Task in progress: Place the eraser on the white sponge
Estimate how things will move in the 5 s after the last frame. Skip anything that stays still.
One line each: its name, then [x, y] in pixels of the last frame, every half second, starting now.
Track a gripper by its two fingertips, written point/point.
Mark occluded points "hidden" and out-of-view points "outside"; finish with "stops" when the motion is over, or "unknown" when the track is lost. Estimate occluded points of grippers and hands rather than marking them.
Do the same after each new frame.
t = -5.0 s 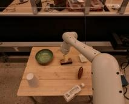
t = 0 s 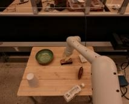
dark rectangular eraser: [66, 62] [67, 61] [67, 60] [68, 59] [68, 58] [69, 57] [69, 56] [70, 55] [70, 54] [71, 53] [71, 53]
robot's right gripper: [66, 61]/[62, 56] [67, 64]/[62, 55] [68, 63]/[62, 54] [68, 64]/[63, 55] [66, 63]/[63, 57] [67, 63]/[63, 58] [68, 60]/[64, 56] [68, 59]/[65, 54] [68, 57]/[64, 53] [71, 57]/[67, 52] [73, 55]/[69, 50]

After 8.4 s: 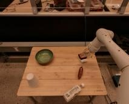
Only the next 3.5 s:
dark rectangular eraser: [85, 55] [85, 54] [85, 56] [84, 57] [84, 57] [84, 57] [83, 57] [82, 57]
robot's right gripper: [87, 59]/[83, 52] [85, 54]/[85, 53] [85, 54]/[84, 54] [83, 56]/[83, 55] [83, 56]/[82, 55] [85, 59]/[81, 53] stops

